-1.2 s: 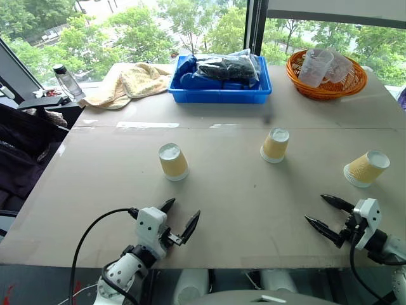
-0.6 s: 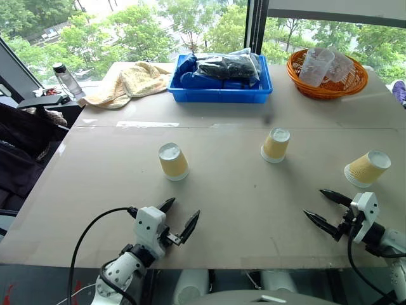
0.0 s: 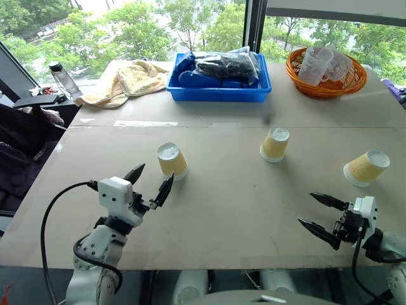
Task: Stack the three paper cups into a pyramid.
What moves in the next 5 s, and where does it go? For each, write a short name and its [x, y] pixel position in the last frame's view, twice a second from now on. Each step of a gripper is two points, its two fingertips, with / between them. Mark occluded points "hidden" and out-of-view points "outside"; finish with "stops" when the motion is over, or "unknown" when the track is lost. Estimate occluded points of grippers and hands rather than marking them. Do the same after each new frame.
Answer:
yellow paper cup: [173, 162] [173, 162] [179, 163] [206, 177] [234, 197] stops
yellow paper cup: [275, 145] [275, 145] [275, 145] [275, 145] [274, 144] [272, 141] [271, 138] [270, 138] [276, 164] [274, 189] [264, 199]
left gripper: [145, 163]/[174, 172] [155, 146]/[182, 157] [169, 146]/[193, 156] [206, 160]/[219, 175] [235, 170]/[241, 196] [213, 151]/[221, 181] [190, 133]/[200, 166] [184, 124]/[197, 155] [186, 126]/[197, 159] [195, 135]/[201, 171] [205, 143]/[206, 183]
right gripper: [310, 194]/[297, 217] [295, 172]/[282, 201] [290, 164]/[277, 194] [296, 165]/[282, 194] [300, 158]/[283, 183] [294, 144]/[275, 162] [288, 130]/[267, 141] [280, 123]/[259, 133] [284, 145]/[267, 159] [279, 169]/[265, 187] [266, 178]/[254, 202]

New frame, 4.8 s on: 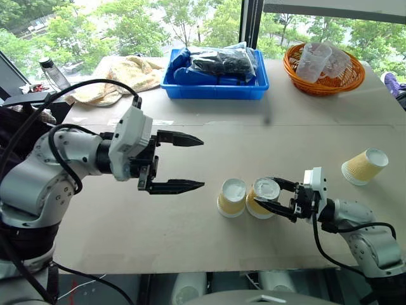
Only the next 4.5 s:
yellow paper cup: [365, 168] [365, 168] [365, 168] [365, 168] [365, 168] [344, 155] [323, 141] [276, 170] [263, 181] [261, 183]
left gripper: [204, 143]/[205, 184] [208, 142]/[208, 183] [235, 121]/[235, 163] [254, 118]/[255, 155] [245, 113]/[255, 140] [239, 120]/[247, 150] [233, 127]/[239, 159] [222, 137]/[223, 172] [217, 143]/[217, 180] [208, 156]/[205, 195]
right gripper: [266, 178]/[254, 199] [265, 177]/[254, 207] [346, 137]/[317, 154] [405, 156]/[373, 152] [383, 155]/[358, 153] [360, 138]/[338, 142] [338, 121]/[318, 131] [279, 144]/[270, 167] [262, 155]/[255, 182] [278, 145]/[268, 181]

